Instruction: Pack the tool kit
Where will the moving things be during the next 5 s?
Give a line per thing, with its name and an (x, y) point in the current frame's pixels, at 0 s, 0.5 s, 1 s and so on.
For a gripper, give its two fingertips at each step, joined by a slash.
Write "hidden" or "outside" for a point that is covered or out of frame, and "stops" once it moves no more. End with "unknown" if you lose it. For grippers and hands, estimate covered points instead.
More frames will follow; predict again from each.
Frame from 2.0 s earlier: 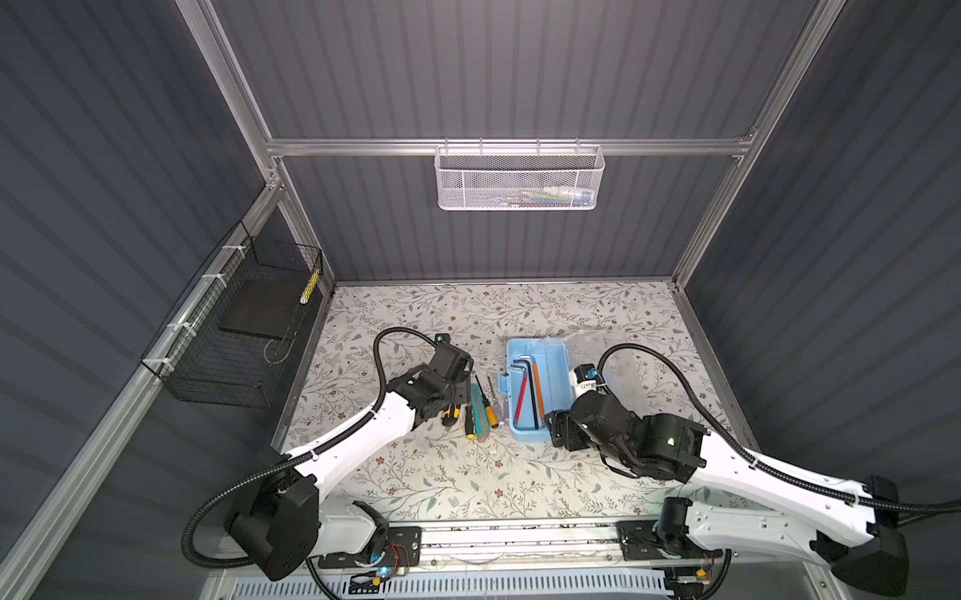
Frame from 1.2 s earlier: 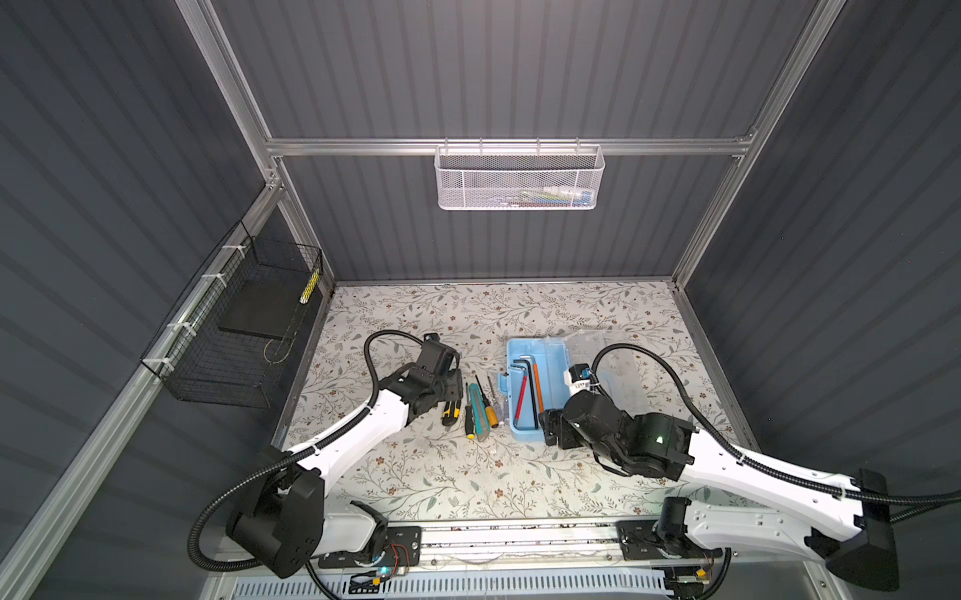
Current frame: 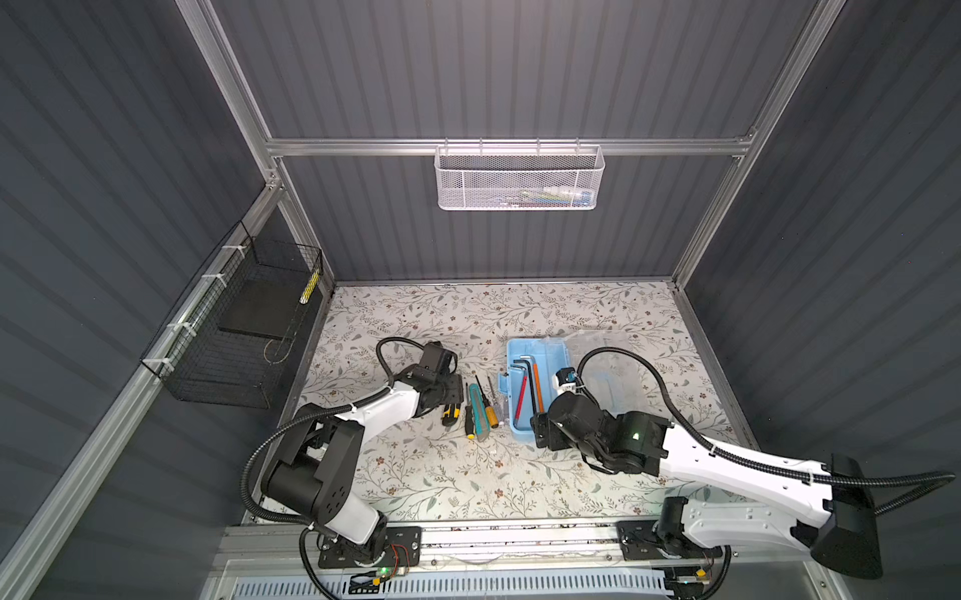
yellow and black utility knife: (453, 402) (453, 402) (453, 401) (466, 375) (524, 373) (573, 378) stops
robot's left gripper: (437, 391)/(460, 388) (443, 398)/(463, 398) (445, 396)/(457, 396) (445, 381)/(458, 381) (535, 371)/(548, 371) (562, 379)/(575, 378) (569, 373)/(582, 372) (567, 372)/(583, 370) (546, 350)/(567, 350) (475, 387)/(490, 388) (471, 404)/(482, 404)
robot's right gripper: (531, 421)/(566, 416) (532, 420)/(567, 416) (534, 420)/(568, 416) (537, 415)/(571, 412) (570, 392)/(602, 394) (591, 399)/(622, 403) (592, 400)/(625, 404) (589, 401)/(623, 404) (583, 401)/(616, 404) (560, 414)/(592, 413) (556, 412)/(587, 412)

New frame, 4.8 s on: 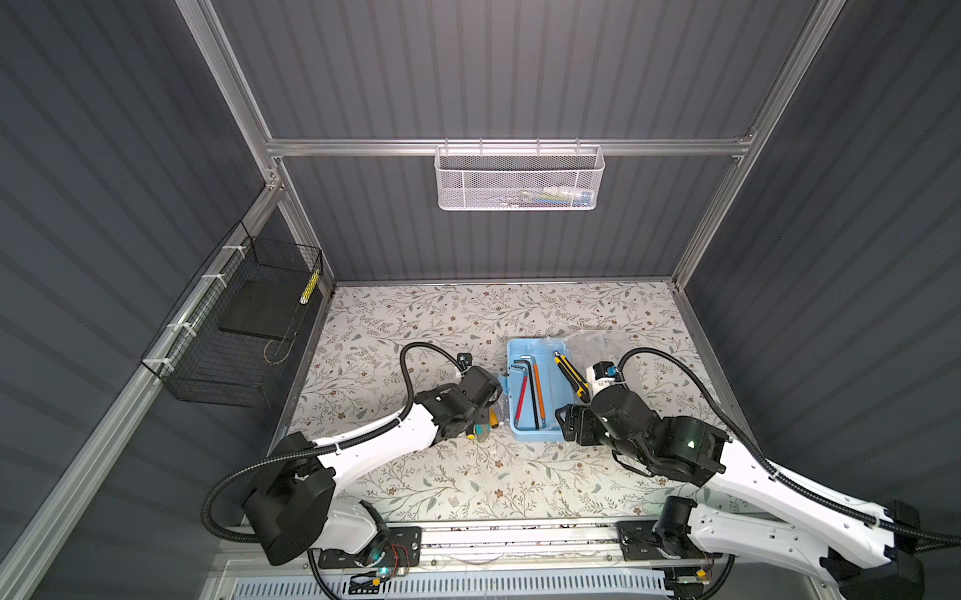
teal utility knife: (479, 411) (479, 411) (479, 411) (479, 411) (479, 411) hidden hidden (538, 372) hidden (557, 384) (557, 384)
robot's left gripper: (466, 401)/(478, 401) (476, 410)/(487, 410) (473, 412)/(486, 411) (475, 411)/(487, 410) (473, 408)/(487, 408) (475, 408)/(485, 407) (473, 397)/(483, 396) (544, 374)/(555, 373) (561, 374)/(572, 373) (560, 370)/(579, 367) (557, 363)/(577, 361)
robot's right gripper: (556, 412)/(588, 412) (556, 412)/(588, 411) (557, 414)/(590, 414) (559, 413)/(591, 413) (558, 412)/(591, 412) (559, 413)/(591, 413) (559, 410)/(590, 411) (585, 401)/(616, 405) (592, 405)/(624, 409) stops

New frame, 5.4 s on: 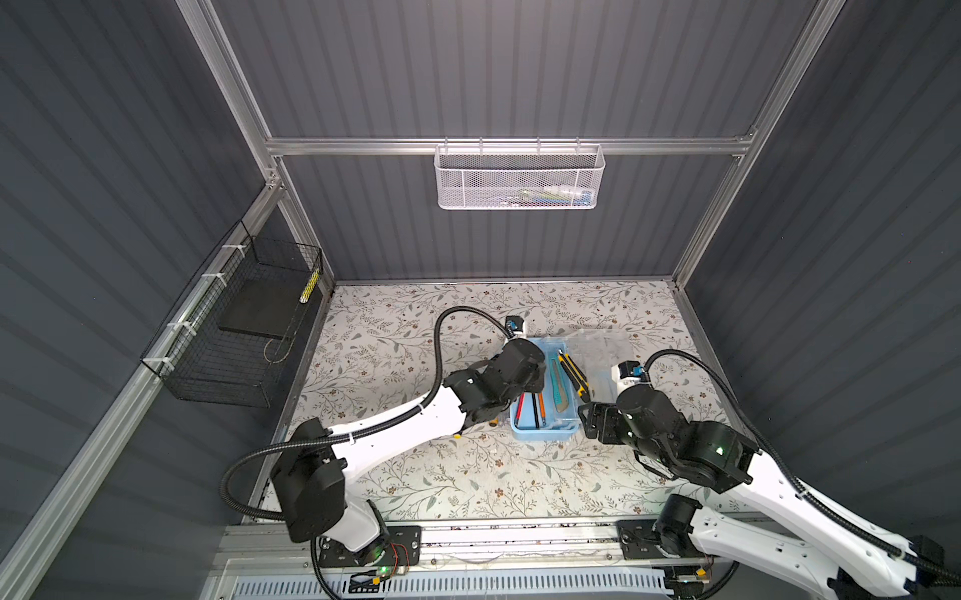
black screwdriver with yellow cap: (464, 412) (464, 412) (464, 412) (464, 412) hidden hidden (577, 348) (591, 355) (601, 362) (603, 365) (598, 371)
robot's left gripper: (517, 360)/(540, 361) (452, 401)/(478, 401) (449, 410)/(469, 409) (451, 417)/(465, 417) (456, 416)/(462, 416) (468, 389)/(474, 388) (562, 360)/(569, 360) (593, 360)/(600, 359) (601, 367)/(607, 366) (604, 370)/(610, 369) (604, 369)/(616, 366)
robot's right gripper: (579, 410)/(611, 412) (573, 423)/(606, 423) (577, 424)/(610, 426) (577, 425)/(610, 427) (577, 424)/(610, 427) (589, 416)/(621, 420) (630, 401)/(661, 410) (632, 405)/(663, 414) stops

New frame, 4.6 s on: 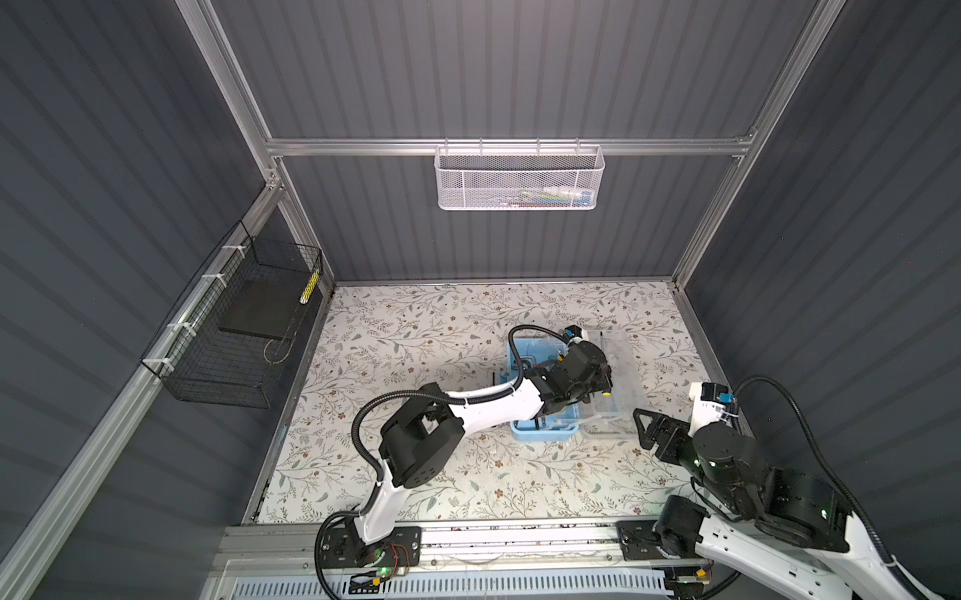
robot's left gripper: (604, 371)/(610, 369) (604, 370)/(616, 367) (560, 357)/(581, 358) (490, 395)/(504, 398) (492, 406)/(505, 408) (498, 404)/(510, 406) (500, 406)/(508, 408) stops
robot's right gripper: (634, 411)/(667, 420) (633, 410)/(666, 420) (607, 406)/(642, 410) (582, 410)/(614, 413) stops

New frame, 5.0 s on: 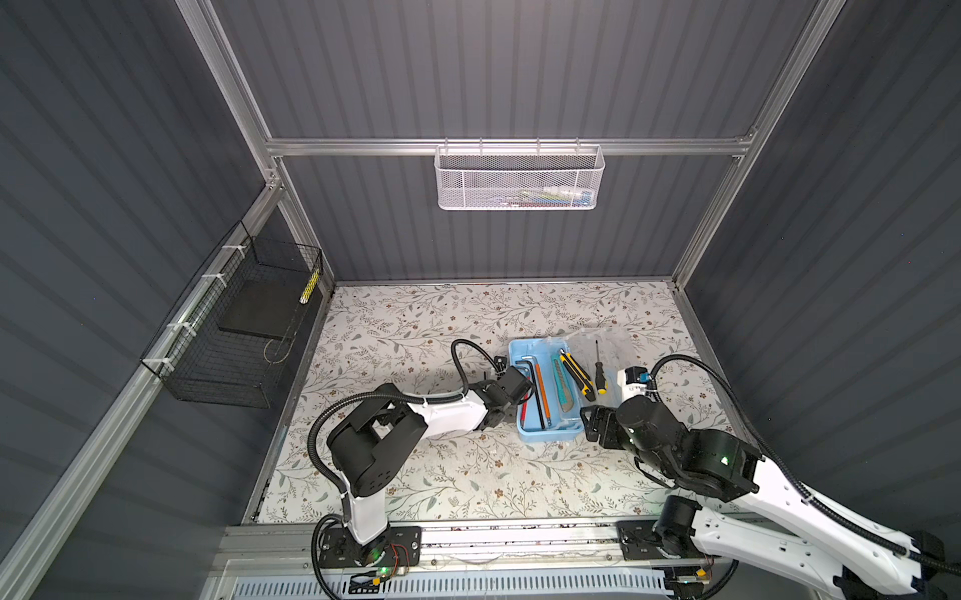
clear-handled screwdriver: hidden hidden hidden hidden hidden (590, 357) (608, 358) (613, 364) (616, 367) hidden hidden
robot's left gripper: (495, 403)/(502, 404) (489, 409)/(497, 410) (488, 411)/(494, 412) (491, 409)/(497, 410) (505, 386)/(511, 386) (582, 370)/(588, 370) (608, 368)/(615, 367) (609, 375)/(615, 374) (612, 375)/(618, 374) (609, 374)/(625, 371) (587, 359)/(607, 361)
robot's right gripper: (581, 411)/(614, 414) (582, 410)/(615, 414) (582, 410)/(615, 413) (584, 409)/(616, 413) (590, 407)/(622, 411) (628, 396)/(658, 406) (631, 399)/(662, 409) (634, 400)/(665, 410) (634, 401)/(666, 411) (630, 400)/(664, 411) (619, 402)/(654, 410)

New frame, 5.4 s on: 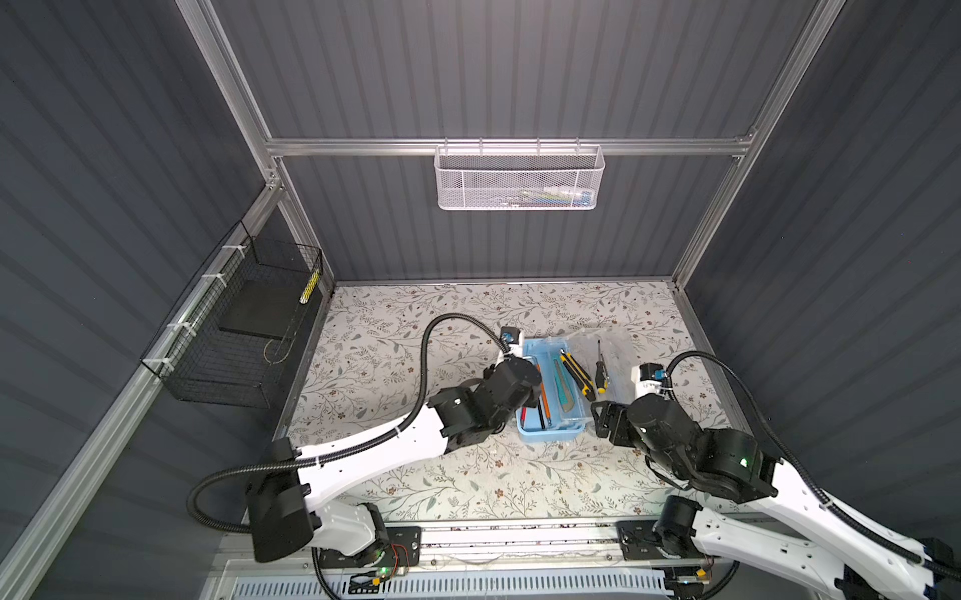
robot's left gripper: (514, 365)/(534, 367) (482, 394)/(495, 396) (492, 407)/(504, 408) (497, 409)/(509, 410) (499, 402)/(513, 402) (500, 404)/(513, 404) (487, 400)/(500, 400) (490, 400)/(503, 400) (494, 402)/(505, 403) (499, 399)/(505, 400) (494, 407)/(499, 408)

